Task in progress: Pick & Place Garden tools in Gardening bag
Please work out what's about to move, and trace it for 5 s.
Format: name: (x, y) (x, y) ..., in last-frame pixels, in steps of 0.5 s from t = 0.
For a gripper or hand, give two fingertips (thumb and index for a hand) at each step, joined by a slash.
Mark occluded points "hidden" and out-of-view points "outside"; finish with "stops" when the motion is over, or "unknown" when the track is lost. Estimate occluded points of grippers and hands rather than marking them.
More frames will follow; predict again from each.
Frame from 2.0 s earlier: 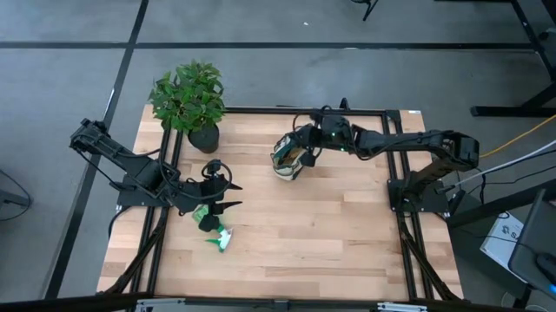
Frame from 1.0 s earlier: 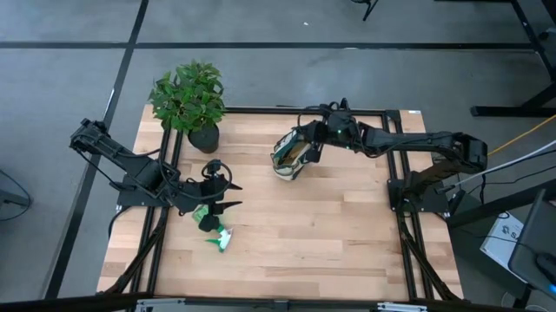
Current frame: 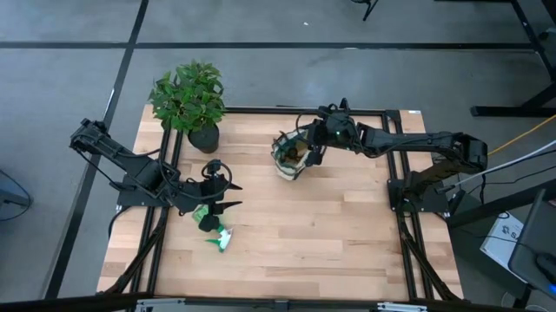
robot's right gripper: (298, 138)/(300, 128) (295, 147)/(297, 137) (298, 177)/(297, 167) (306, 191)/(305, 181) (317, 204)/(314, 195) (337, 212)/(332, 202) (344, 210)/(339, 199) (345, 209)/(340, 198) (349, 201)/(345, 189) (350, 192)/(348, 180) (349, 189)/(348, 178)

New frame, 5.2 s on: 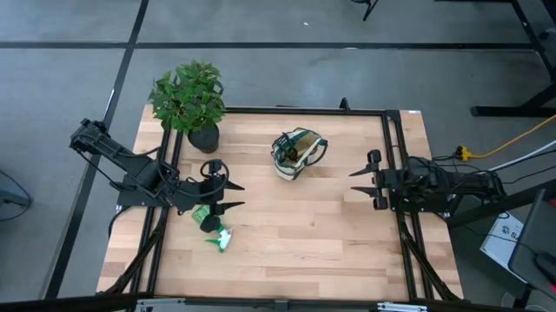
green spray bottle: (212, 227) (212, 227) (212, 227) (212, 227) (212, 227) (212, 227) (212, 227) (212, 227) (213, 227) (230, 216) (260, 201)
robot's left gripper: (243, 191)/(243, 203) (243, 191)/(243, 203) (243, 191)/(243, 203) (247, 191)/(246, 203) (240, 209)/(239, 220) (238, 219)/(238, 229) (215, 220)/(211, 229) (218, 219)/(213, 227) (220, 218)/(215, 226) (230, 206)/(228, 214) (268, 193)/(267, 202)

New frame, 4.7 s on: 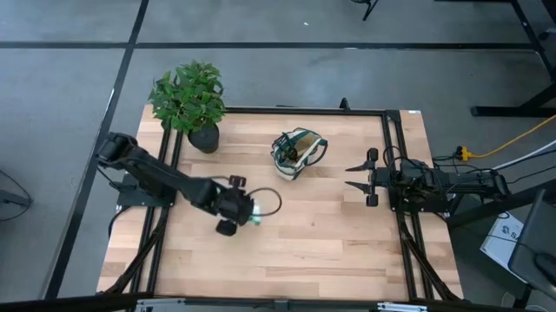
green spray bottle: (241, 209) (273, 196) (284, 178) (295, 159) (306, 141) (303, 144) (301, 147) (302, 148) (303, 153) stops
robot's left gripper: (244, 200)/(243, 209) (283, 192)/(281, 202) (305, 178)/(303, 189) (318, 158)/(319, 169) (316, 135)/(319, 144) (305, 134)/(309, 141) (302, 145)/(306, 151) (301, 145)/(305, 154) (300, 137)/(305, 149) (293, 141)/(295, 153) (260, 144)/(262, 156)

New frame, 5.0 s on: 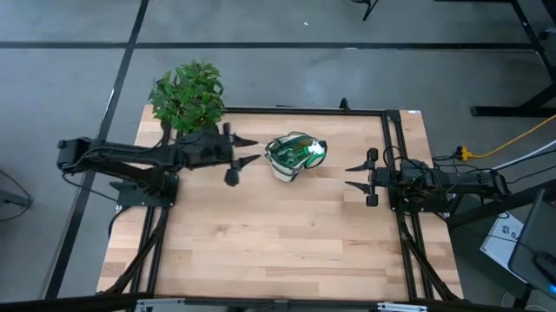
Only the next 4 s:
human hand: outside outside outside outside outside outside outside (550, 292)/(546, 279) (546, 276)/(546, 262)
robot's left gripper: (260, 144)/(262, 156) (241, 147)/(243, 159) stops

